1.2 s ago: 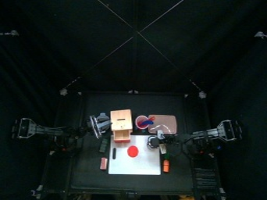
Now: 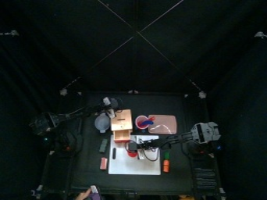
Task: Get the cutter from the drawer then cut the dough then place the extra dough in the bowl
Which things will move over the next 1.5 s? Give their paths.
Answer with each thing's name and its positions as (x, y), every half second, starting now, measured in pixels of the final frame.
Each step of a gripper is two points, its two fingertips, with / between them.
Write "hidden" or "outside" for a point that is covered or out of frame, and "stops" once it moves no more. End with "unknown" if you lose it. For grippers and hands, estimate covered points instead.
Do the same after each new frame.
right gripper: (136, 155)/(135, 144) (130, 155)/(129, 145) (126, 150)/(124, 141) (125, 146)/(123, 137)

